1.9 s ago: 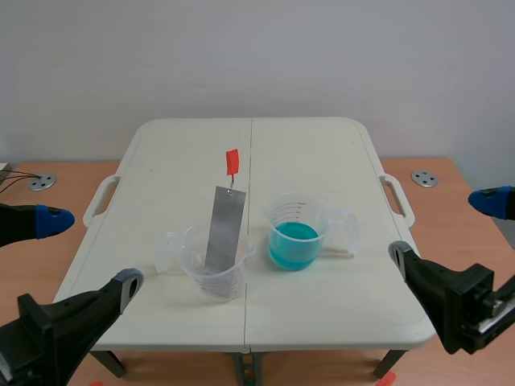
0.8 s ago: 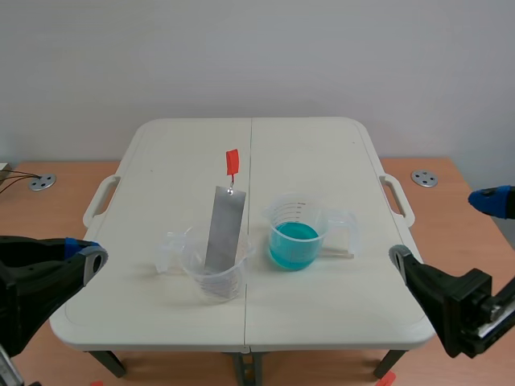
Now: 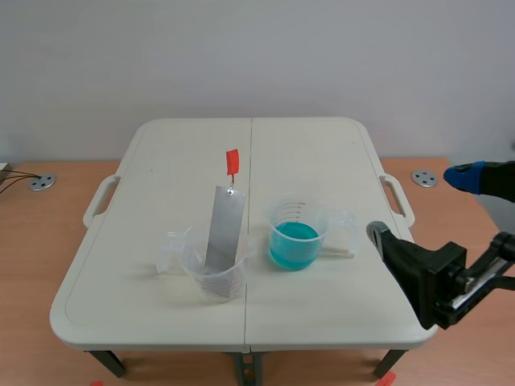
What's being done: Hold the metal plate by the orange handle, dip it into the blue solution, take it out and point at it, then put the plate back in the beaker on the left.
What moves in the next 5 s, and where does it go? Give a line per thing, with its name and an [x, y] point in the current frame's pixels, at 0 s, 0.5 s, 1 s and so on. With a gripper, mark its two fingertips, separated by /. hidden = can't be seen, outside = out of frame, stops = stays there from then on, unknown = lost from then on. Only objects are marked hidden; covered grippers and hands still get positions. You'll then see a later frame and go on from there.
metal plate with orange handle: [224, 232] [224, 232] [224, 232] [224, 232] [224, 232] [224, 232] [224, 232] [223, 232] [220, 232] [212, 230] [205, 220]
robot's right gripper: [386, 225]/[457, 179] [352, 202]/[417, 166] [311, 176]/[369, 149] [264, 158]/[322, 141] [225, 161]/[280, 150] [208, 158]/[261, 154] [190, 170]/[243, 166] [199, 167]/[234, 166] [204, 167]/[218, 166] [194, 170]/[195, 170] [187, 161]/[187, 161]

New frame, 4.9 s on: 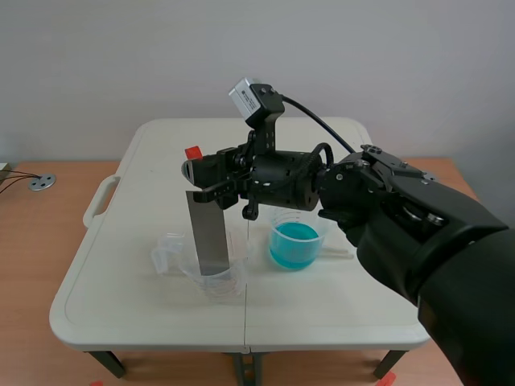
metal plate with orange handle: [208, 224] [191, 202] [184, 178] [211, 143] [283, 116] [300, 114] [303, 116] stops
robot's left gripper: outside outside outside outside outside [34, 210]/[34, 210] [144, 196]/[144, 196] [227, 192]/[227, 192] [251, 190]/[251, 190] [238, 185]/[238, 185] [242, 182]/[242, 182]
robot's right gripper: [191, 166]/[191, 165] [163, 145]/[163, 145] [150, 114]/[150, 114] [185, 65]/[186, 64] [277, 34]/[277, 34] [290, 33]/[291, 32] [296, 46]/[297, 46] [298, 41]/[298, 41] stops

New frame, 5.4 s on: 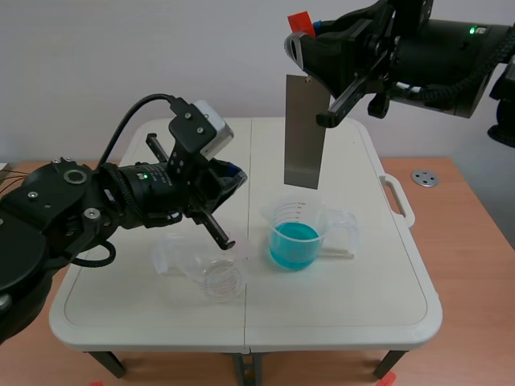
metal plate with orange handle: [306, 116] [306, 117] [303, 135] [302, 169] [308, 191] [306, 208] stops
robot's left gripper: [238, 177]/[238, 177] [76, 172]/[76, 172] outside outside outside outside outside outside stops
robot's right gripper: [298, 42]/[298, 41] [298, 43]/[298, 42] [297, 75]/[298, 75] [301, 109]/[301, 108] [310, 137]/[311, 136] [301, 157]/[301, 157] [302, 161]/[302, 161] stops

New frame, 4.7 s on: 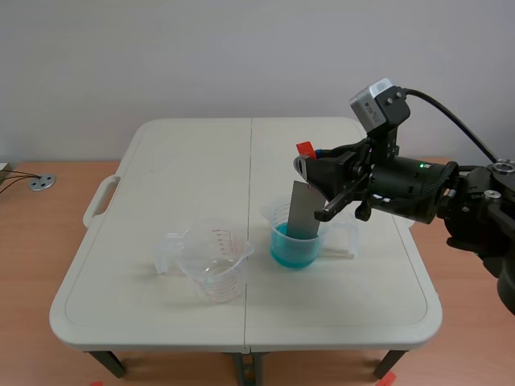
metal plate with orange handle: [306, 211] [306, 211] [306, 211] [307, 208] [302, 173] [292, 141] [301, 121] stops
robot's left gripper: outside outside outside outside outside outside outside [24, 214]/[24, 214] [153, 194]/[153, 194] [240, 205]/[240, 205] [254, 198]/[254, 198]
robot's right gripper: [303, 161]/[304, 161] [303, 161]/[304, 161] [303, 161]/[304, 161] [303, 157]/[304, 156] [293, 120]/[293, 119] [288, 76]/[289, 75] [296, 49]/[297, 49] stops

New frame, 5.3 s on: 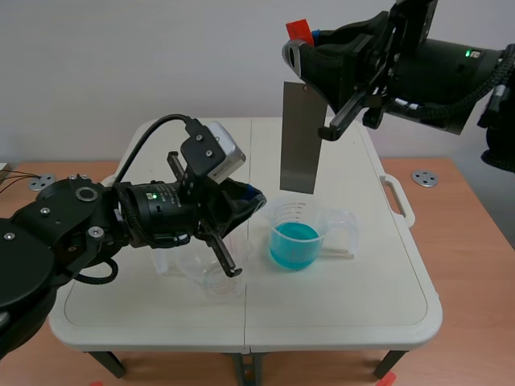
metal plate with orange handle: [302, 121] [302, 121] [302, 122] [299, 123] [268, 131] [231, 145] [204, 161] [183, 177] [186, 190] [190, 202] [199, 216]
robot's left gripper: [259, 200]/[259, 200] [256, 193]/[256, 193] [205, 182]/[205, 182] outside outside outside outside outside outside outside outside
robot's right gripper: [296, 49]/[297, 48] [296, 48]/[297, 48] [296, 48]/[297, 48] [296, 49]/[296, 48] [257, 56]/[257, 56] [194, 70]/[195, 70] [159, 86]/[160, 85] [155, 111]/[156, 111] [149, 118]/[150, 117] [160, 137]/[160, 137] [176, 160]/[177, 159]

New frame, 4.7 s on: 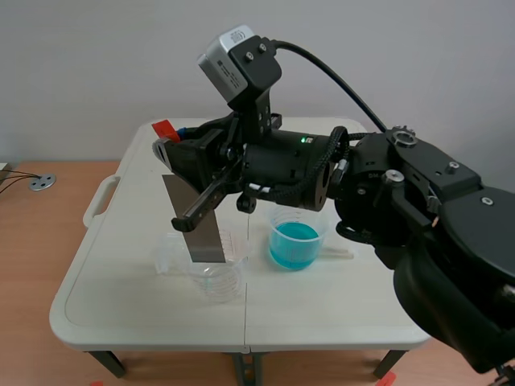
metal plate with orange handle: [193, 206] [202, 221] [204, 229] [204, 239] [205, 241] [207, 241] [216, 236] [225, 232] stops
robot's left gripper: outside outside outside outside outside outside outside outside outside outside outside/[16, 254]
robot's right gripper: [166, 146]/[166, 146] [182, 166]/[182, 165] [190, 175]/[191, 175] [186, 183]/[187, 182] [185, 190]/[186, 190] [182, 191]/[189, 189] [169, 193]/[205, 184] [211, 168]/[266, 157] [257, 154]/[313, 131] [323, 167]/[385, 139] [377, 204]/[444, 169]

